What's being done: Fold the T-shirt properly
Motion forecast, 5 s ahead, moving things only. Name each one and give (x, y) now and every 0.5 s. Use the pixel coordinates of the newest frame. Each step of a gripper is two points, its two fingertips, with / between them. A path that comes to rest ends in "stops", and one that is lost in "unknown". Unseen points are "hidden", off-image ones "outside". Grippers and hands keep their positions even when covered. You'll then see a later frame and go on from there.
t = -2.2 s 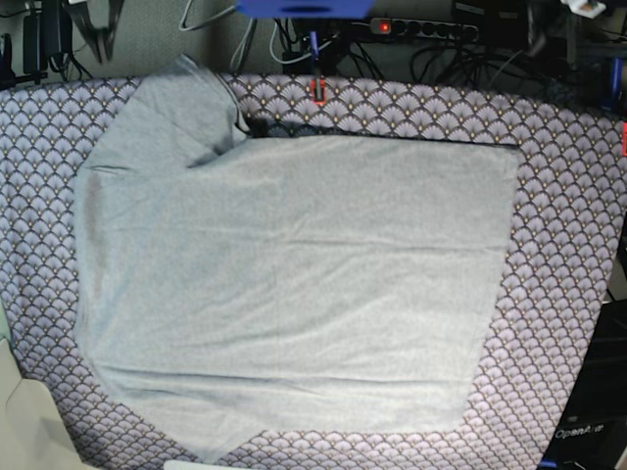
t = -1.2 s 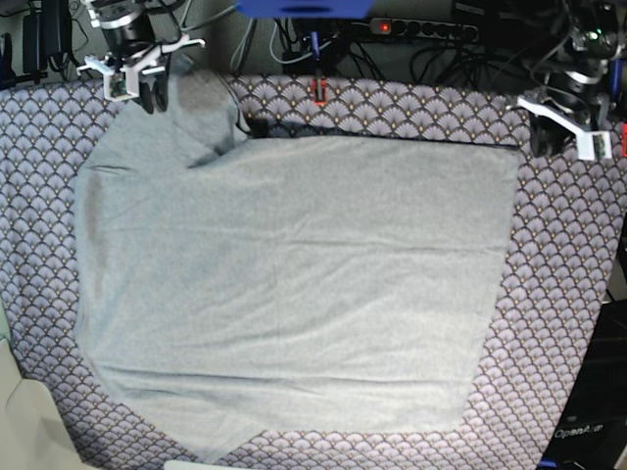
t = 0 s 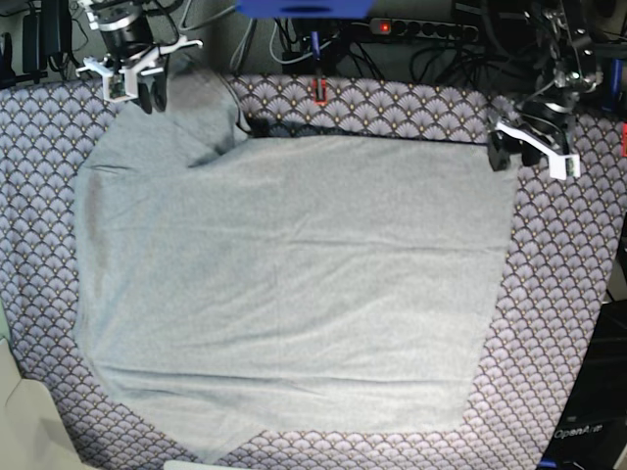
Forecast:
grey T-shirt: (281, 271) (281, 271) (281, 271) (281, 271) (282, 271) (282, 271) (283, 272) (283, 282) (282, 304) (281, 330) (280, 332)
robot's left gripper: (519, 166)/(491, 168) (500, 165)/(496, 165) (500, 164)/(498, 164) (505, 163)/(504, 163) (505, 163)/(504, 163) (505, 160)/(504, 160) (505, 158)/(504, 158) (516, 199)/(514, 198) (527, 255)/(525, 255) (524, 292)/(522, 292) (488, 311)/(486, 312)
robot's right gripper: (166, 108)/(156, 110) (153, 108)/(143, 110) (155, 104)/(134, 106) (157, 100)/(132, 99) (151, 104)/(127, 101) (167, 106)/(154, 105) (158, 117)/(156, 117) (137, 158)/(135, 158) (115, 226)/(113, 226) (102, 281)/(99, 281) (110, 301)/(108, 301)

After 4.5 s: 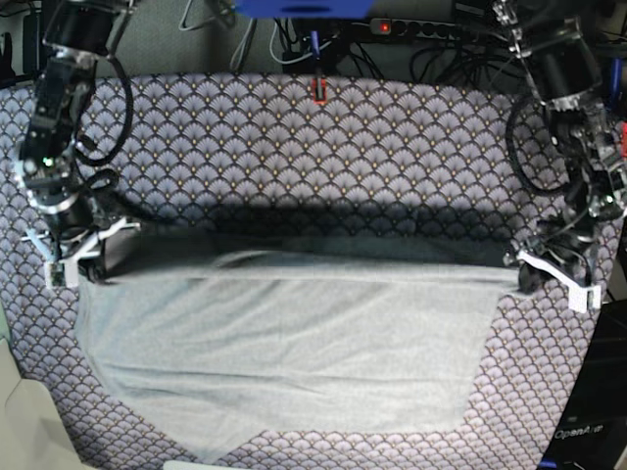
robot's left gripper: (524, 292)/(522, 292) (488, 311)/(486, 312) (499, 334)/(497, 334) (497, 345)/(495, 345) (498, 352)/(496, 353) (499, 348)/(496, 349) (515, 334)/(482, 339) (481, 281)/(481, 281) (473, 303)/(473, 304) (473, 293)/(473, 293) (475, 289)/(475, 289)
robot's right gripper: (102, 281)/(99, 281) (110, 301)/(108, 301) (124, 324)/(122, 324) (116, 316)/(114, 316) (125, 325)/(124, 325) (127, 325)/(121, 326) (117, 307)/(95, 310) (215, 246)/(193, 260) (237, 265)/(219, 278) (268, 255)/(260, 262) (273, 266)/(268, 271)

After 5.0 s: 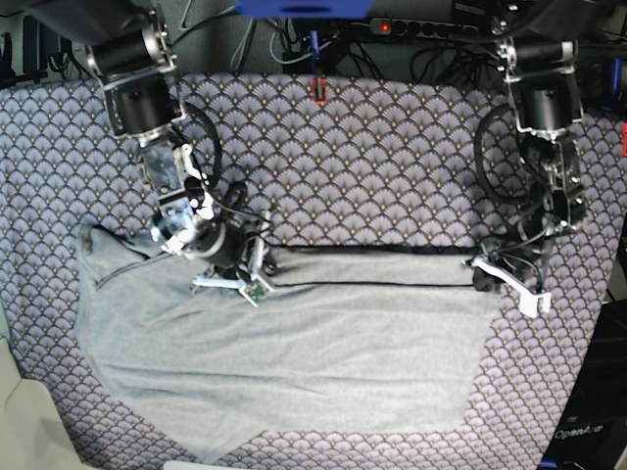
robot's left gripper: (475, 289)/(475, 289) (478, 285)/(478, 285) (476, 279)/(476, 279) (478, 300)/(478, 300) (438, 296)/(438, 296) (456, 281)/(456, 281) (456, 298)/(455, 298) (470, 344)/(470, 344) (500, 307)/(499, 307) (492, 291)/(462, 287) (507, 289)/(477, 292)
robot's right gripper: (273, 266)/(268, 271) (268, 281)/(263, 286) (254, 367)/(249, 370) (248, 328)/(242, 331) (243, 308)/(237, 312) (242, 307)/(236, 311) (242, 292)/(236, 296) (222, 262)/(216, 266) (221, 252)/(216, 256) stops

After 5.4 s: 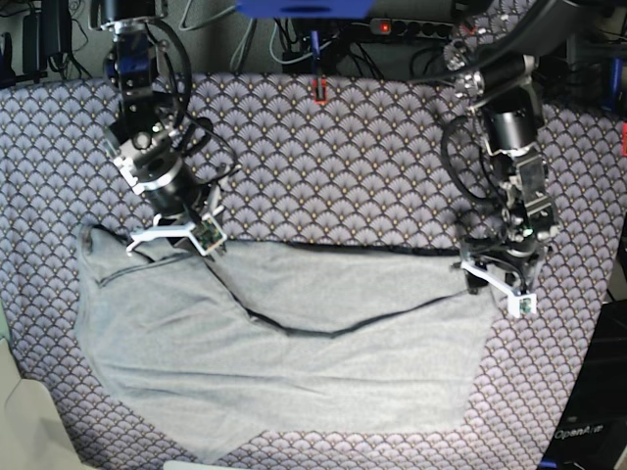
robot's left gripper: (496, 286)/(467, 290) (495, 288)/(466, 292) (503, 306)/(474, 310) (487, 294)/(458, 299) (480, 297)/(469, 299) (476, 330)/(474, 330) (469, 349)/(468, 350) (476, 334)/(474, 335) (503, 323)/(465, 342) (490, 302)/(456, 317) (492, 292)/(459, 305)
robot's right gripper: (223, 251)/(217, 256) (223, 245)/(217, 249) (224, 246)/(218, 250) (224, 245)/(218, 250) (224, 239)/(218, 243) (225, 222)/(219, 227) (218, 210)/(212, 215) (211, 211)/(206, 216) (210, 211)/(204, 215) (201, 236)/(195, 241) (220, 251)/(205, 264)

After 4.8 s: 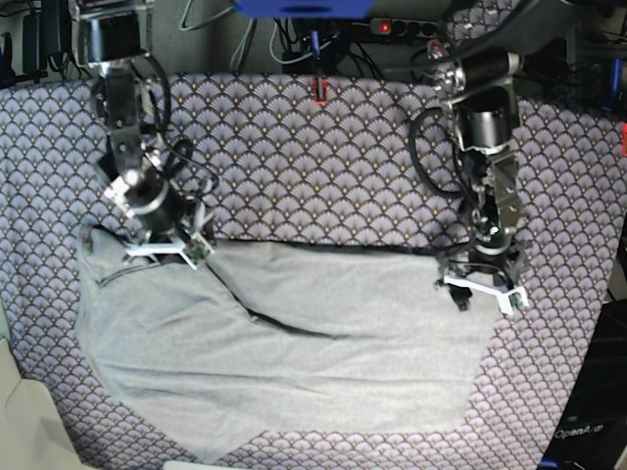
robot's left gripper: (492, 295)/(459, 309) (492, 291)/(460, 305) (492, 291)/(459, 305) (492, 291)/(459, 304) (492, 291)/(459, 304) (492, 291)/(459, 304) (494, 280)/(462, 292) (498, 265)/(465, 277) (518, 271)/(483, 283) (533, 284)/(498, 297) (527, 268)/(492, 278)
robot's right gripper: (216, 245)/(201, 258) (219, 255)/(203, 268) (220, 259)/(205, 272) (221, 261)/(206, 273) (205, 269)/(196, 276) (191, 293)/(189, 295) (222, 342)/(220, 344) (220, 352)/(213, 360) (167, 356)/(153, 367) (97, 265)/(71, 273) (89, 244)/(59, 246)

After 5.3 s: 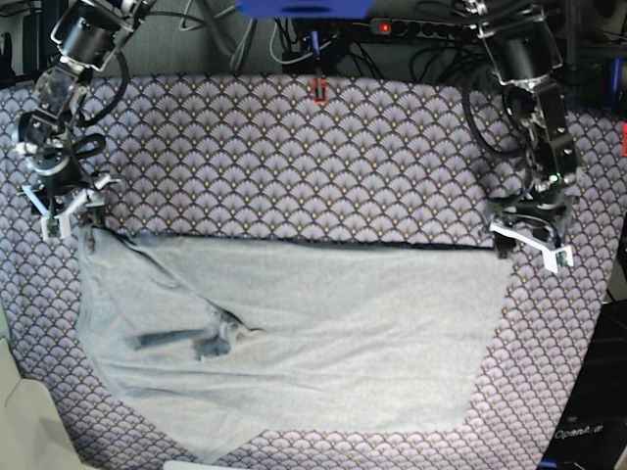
grey T-shirt: (278, 335) (278, 335) (278, 335) (278, 335) (278, 335) (279, 328) (280, 312) (282, 296) (286, 272) (290, 247) (293, 231)
robot's left gripper: (529, 247)/(495, 257) (528, 247)/(494, 257) (526, 267)/(493, 278) (516, 262)/(485, 274) (501, 265)/(498, 266) (502, 263)/(500, 264) (513, 256)/(510, 257) (523, 233)/(521, 233) (536, 199)/(533, 199) (547, 153)/(545, 154) (541, 141)/(539, 141)
robot's right gripper: (104, 224)/(74, 227) (106, 231)/(78, 232) (105, 233)/(84, 234) (105, 233)/(84, 233) (105, 233)/(84, 234) (92, 232)/(89, 232) (86, 211)/(83, 211) (69, 182)/(67, 183) (56, 157)/(53, 157) (71, 117)/(68, 117) (71, 114)/(68, 114)

